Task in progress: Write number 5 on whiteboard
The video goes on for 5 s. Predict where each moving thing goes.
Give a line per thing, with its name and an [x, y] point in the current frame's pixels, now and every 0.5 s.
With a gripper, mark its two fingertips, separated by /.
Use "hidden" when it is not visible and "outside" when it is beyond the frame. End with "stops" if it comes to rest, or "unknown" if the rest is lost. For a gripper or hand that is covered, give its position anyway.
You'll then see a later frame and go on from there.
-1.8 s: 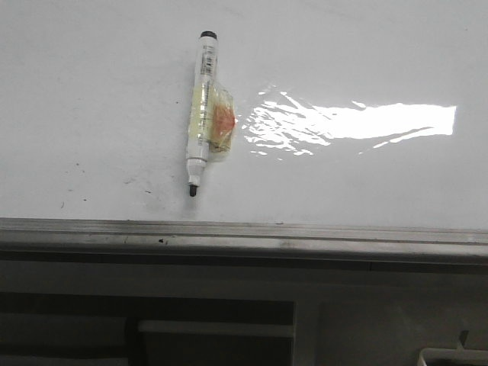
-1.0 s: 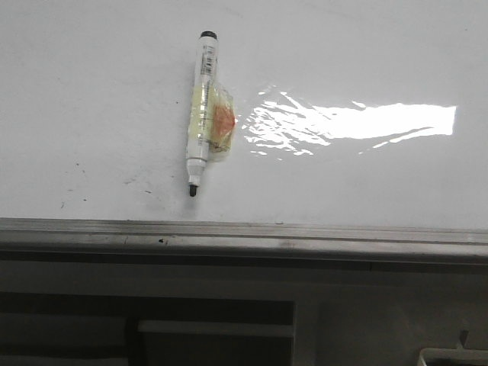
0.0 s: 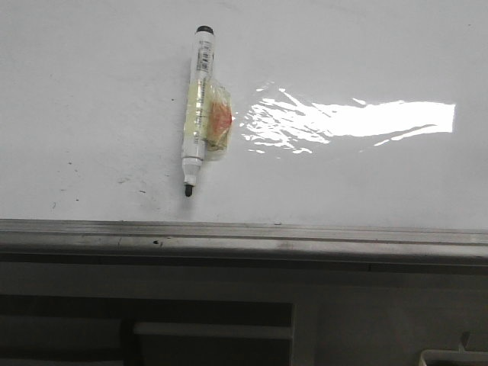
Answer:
white marker with taped red magnet: [203, 114] [203, 114] [203, 114] [203, 114] [205, 127] [218, 164] [275, 167] [295, 144] [297, 140] [291, 149] [293, 130]
left gripper: outside outside [175, 118]/[122, 128] [210, 140]/[165, 147] [210, 185]/[180, 177] [178, 245]/[165, 209] [213, 247]/[206, 200] [234, 225]/[226, 176] [236, 221]/[229, 172] [228, 232]/[221, 182] outside
right gripper: outside outside outside outside outside outside [390, 76]/[404, 38] [323, 165]/[346, 127] [272, 187]/[289, 157] [262, 194]/[274, 166] [270, 162]/[282, 136]

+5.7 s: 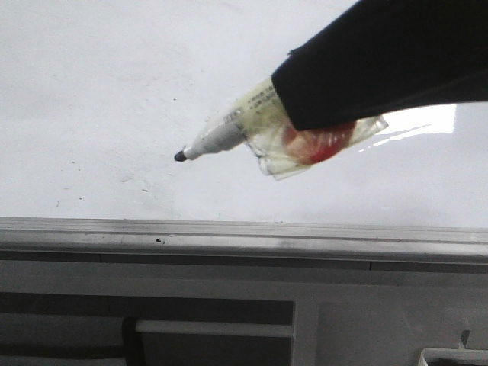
white marker with taped red magnet: [297, 93] [335, 34] [474, 0] hidden [423, 0] hidden hidden hidden [345, 5] [351, 7] [358, 40]
right gripper: [285, 103]/[297, 80] [321, 41]/[332, 23] outside outside outside outside outside outside [329, 9]/[339, 0] [335, 10]/[345, 1] [342, 40]/[351, 30]

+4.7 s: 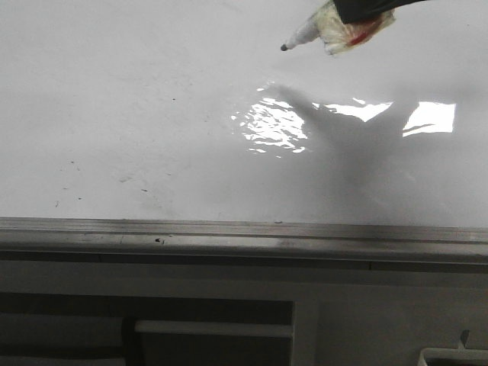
white marker with taped red magnet: [355, 9] [361, 41] [362, 63] [359, 100] [366, 121] [372, 142] [363, 106] [352, 65] [355, 63] [380, 62] [431, 39]
right gripper: [339, 11]/[348, 2] [345, 42]/[354, 32] [346, 64]/[355, 53] [342, 100]/[351, 89] [348, 122]/[357, 110] [355, 144]/[364, 131] [345, 106]/[355, 95] [335, 64]/[344, 54] [338, 62]/[347, 52] [364, 59]/[373, 49] [425, 41]/[435, 32]

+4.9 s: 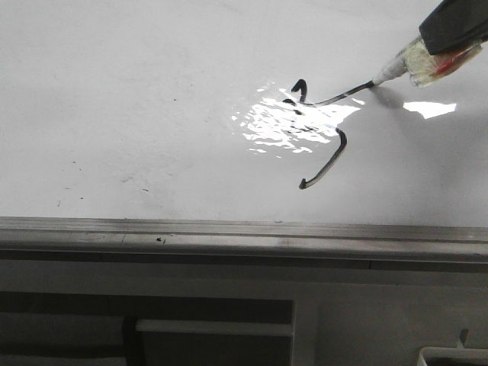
white marker with taped red magnet: [441, 45] [390, 13] [274, 76] [243, 59] [217, 49] [199, 39] [180, 29] [172, 36] [172, 55] [172, 73] [176, 77]
left gripper: outside outside [141, 43]/[111, 0] [208, 156]/[173, 92] [221, 148]/[181, 99] [211, 131]/[171, 99] [201, 114]/[160, 99] [197, 115]/[159, 108] [195, 126]/[162, 124] [194, 138]/[166, 139] [200, 135]/[175, 139]
right gripper: [425, 41]/[435, 32] outside [255, 81]/[265, 55] [223, 63]/[234, 36] outside outside outside outside outside outside outside

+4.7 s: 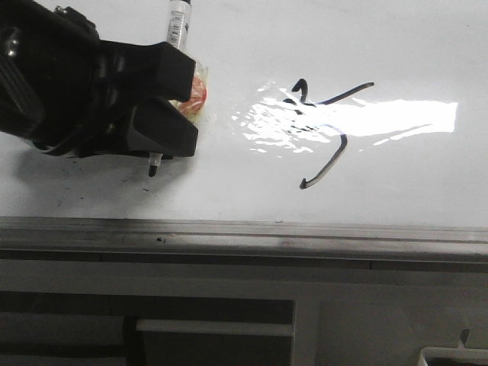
white marker with taped red magnet: [172, 81] [179, 74] [182, 69] [182, 69] [193, 87] [200, 98] stops
left gripper: [194, 143]/[168, 145] [204, 130]/[180, 134] [210, 122]/[188, 128] [210, 122]/[188, 128] [215, 122]/[178, 129] [214, 110]/[159, 121] [208, 91]/[138, 106] outside outside outside outside

